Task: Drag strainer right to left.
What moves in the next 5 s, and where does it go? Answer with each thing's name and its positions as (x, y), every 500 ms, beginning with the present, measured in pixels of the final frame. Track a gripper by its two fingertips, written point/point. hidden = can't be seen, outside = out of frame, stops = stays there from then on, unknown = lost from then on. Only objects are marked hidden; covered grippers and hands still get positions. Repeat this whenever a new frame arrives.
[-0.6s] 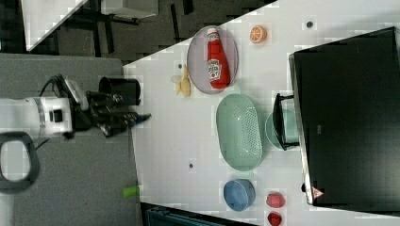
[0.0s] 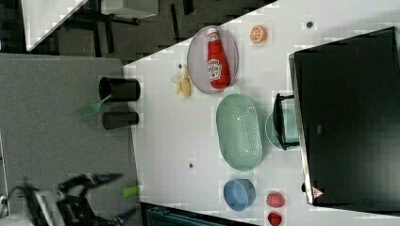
green oval strainer: (239, 132) (239, 132) (239, 132) (239, 133) (235, 133) (227, 134) (218, 134) (207, 135) (196, 136) (186, 136) (178, 137)
black robot gripper: (123, 175)/(137, 209) (178, 152)/(189, 182) (230, 131)/(238, 156) (235, 126)/(241, 151) (235, 123)/(239, 147) (224, 123)/(228, 147) (213, 124)/(217, 147) (203, 125)/(206, 147) (193, 125)/(195, 147) (184, 126)/(185, 147) (177, 126)/(178, 147)

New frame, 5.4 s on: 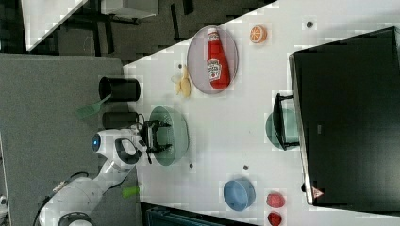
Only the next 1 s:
black robot gripper: (171, 125)/(171, 145) (151, 125)/(156, 145) (121, 122)/(134, 144)

